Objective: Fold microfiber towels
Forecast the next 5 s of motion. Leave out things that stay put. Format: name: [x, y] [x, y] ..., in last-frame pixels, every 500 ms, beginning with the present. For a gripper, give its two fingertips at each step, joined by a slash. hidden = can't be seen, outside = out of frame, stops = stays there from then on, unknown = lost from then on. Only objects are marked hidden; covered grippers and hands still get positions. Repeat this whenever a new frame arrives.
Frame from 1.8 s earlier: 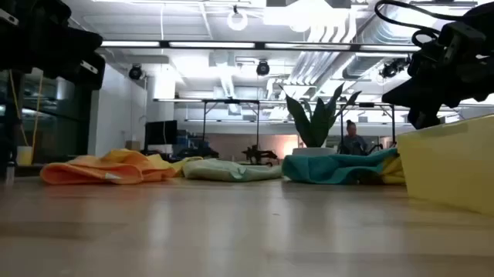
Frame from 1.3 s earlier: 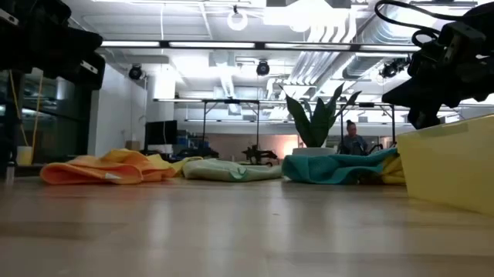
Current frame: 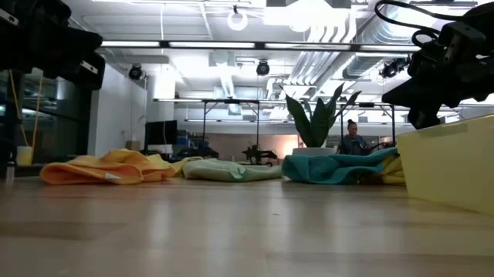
robot's left gripper: [96, 28]/[95, 28] [96, 28]/[95, 28] [96, 28]/[96, 28] [96, 28]/[95, 28] [96, 28]/[96, 28] [96, 28]/[95, 28] [96, 22]/[95, 22] [128, 19]/[126, 16] [129, 120]/[129, 117] [119, 143]/[118, 147] [116, 146]/[115, 147]

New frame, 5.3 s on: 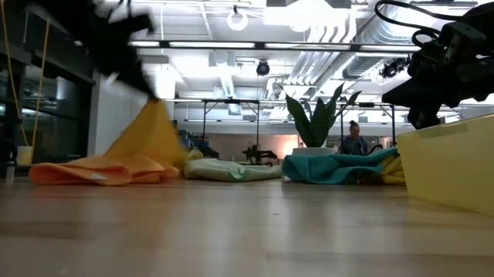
yellow microfiber towel: [151, 145] [188, 124] [200, 101] [176, 82] [198, 149] [194, 152] [192, 152] [199, 150] [211, 146] [242, 107] [229, 106]
robot's left gripper: [163, 83]/[163, 83] outside outside outside [212, 28]/[212, 28] [184, 44]/[184, 44] [182, 40]/[182, 40] [182, 40]/[182, 40] [184, 29]/[184, 29] [179, 4]/[179, 4] [166, 4]/[166, 4]
robot's right gripper: [382, 101]/[382, 101] [382, 100]/[382, 100] [382, 100]/[382, 100] [374, 70]/[374, 70] [365, 57]/[365, 57] [310, 84]/[309, 90] [267, 175]/[268, 174] [256, 189]/[258, 186] [270, 123]/[270, 123] [295, 15]/[295, 15] [307, 14]/[307, 14]

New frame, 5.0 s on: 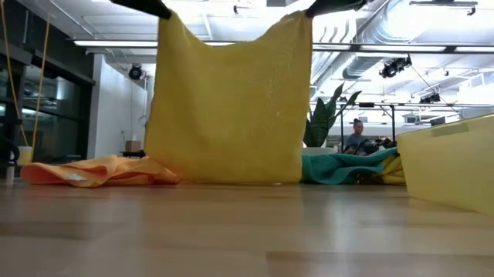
yellow microfiber towel: [229, 106] [227, 124] [224, 143] [208, 126] [228, 111] [215, 130] [194, 158] [174, 186] [174, 189] [174, 192] [174, 195]
robot's left gripper: [166, 4]/[166, 4] [96, 11]/[96, 11] outside outside outside outside [77, 116]/[77, 116] [72, 118]/[72, 118] [73, 113]/[73, 113] [72, 116]/[68, 116] [77, 94]/[65, 95]
robot's right gripper: [307, 14]/[307, 14] [316, 36]/[316, 36] [356, 81]/[356, 81] [408, 47]/[408, 47] [492, 50]/[492, 51] [373, 95]/[373, 95] [308, 149]/[308, 149] [315, 154]/[315, 154] [315, 154]/[315, 154] [315, 154]/[315, 154] [304, 139]/[307, 142]

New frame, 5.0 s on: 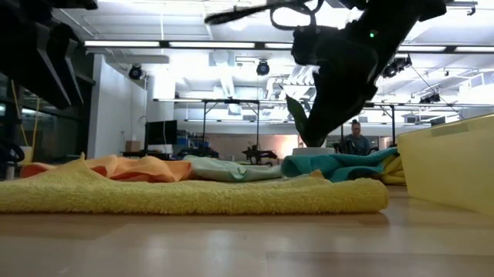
yellow microfiber towel: [174, 195] [174, 195] [174, 195] [171, 194] [160, 192] [154, 192] [154, 192] [154, 192] [154, 192] [155, 192] [157, 189]
yellow plastic bin: [457, 163] [457, 163] [457, 163] [457, 163] [457, 163] [457, 163] [457, 163] [452, 163] [447, 163] [441, 163] [433, 164]
robot's left gripper: [77, 94]/[65, 95] [82, 72]/[70, 69] [62, 124]/[48, 122] [28, 169]/[27, 169] [23, 183]/[23, 183] [17, 182]/[17, 182] [19, 181]/[19, 181] [24, 179]/[24, 179] stops
robot's right gripper: [304, 139]/[307, 142] [325, 117]/[326, 132] [320, 115]/[321, 129] [317, 114]/[318, 128] [311, 112]/[318, 129] [321, 142]/[333, 159] [322, 173]/[342, 180] [310, 182]/[335, 189] [317, 201]/[333, 204] [322, 202]/[325, 203] [324, 180]/[324, 180]

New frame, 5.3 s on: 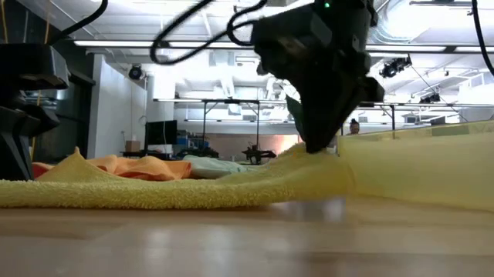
yellow microfiber towel: [158, 187] [145, 178] [133, 169] [111, 164] [104, 167] [96, 171] [90, 165] [85, 180] stops
robot's left gripper: [24, 179]/[24, 179] [20, 167]/[20, 167] [29, 103]/[29, 103] outside outside outside outside outside [1, 155]/[1, 155] [39, 98]/[39, 98] [52, 89]/[52, 89]
robot's right gripper: [313, 153]/[313, 153] [270, 121]/[270, 121] [218, 94]/[218, 94] [164, 56]/[164, 56] [140, 82]/[140, 82] [118, 111]/[118, 111] [100, 86]/[101, 87] [87, 40]/[106, 67] [207, 115]/[209, 117] [319, 144]/[319, 144] [343, 150]/[343, 150]

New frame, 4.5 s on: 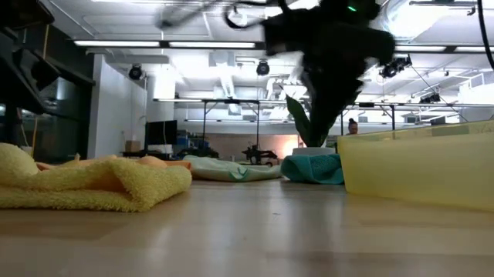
yellow microfiber towel: [83, 183] [83, 183] [83, 183] [83, 183] [83, 183] [83, 183] [83, 183] [77, 184] [68, 185] stops
yellow plastic bin: [428, 165] [434, 165] [437, 165] [442, 165] [457, 164] stops
robot's left gripper: [39, 98]/[39, 98] [52, 89]/[52, 89] [61, 86]/[61, 86] [61, 86]/[61, 86] [61, 86]/[61, 86] [66, 80]/[66, 80] [99, 96]/[99, 96] [71, 164]/[71, 164] [35, 179]/[35, 179] [29, 157]/[29, 157] outside
robot's right gripper: [319, 144]/[319, 144] [343, 150]/[343, 150] [367, 149]/[367, 149] [420, 160]/[420, 160] [472, 148]/[472, 148] [392, 115]/[392, 115] [283, 64]/[283, 64] [274, 53]/[274, 53] [275, 54]/[275, 54] [277, 60]/[277, 60] [253, 104]/[253, 104]

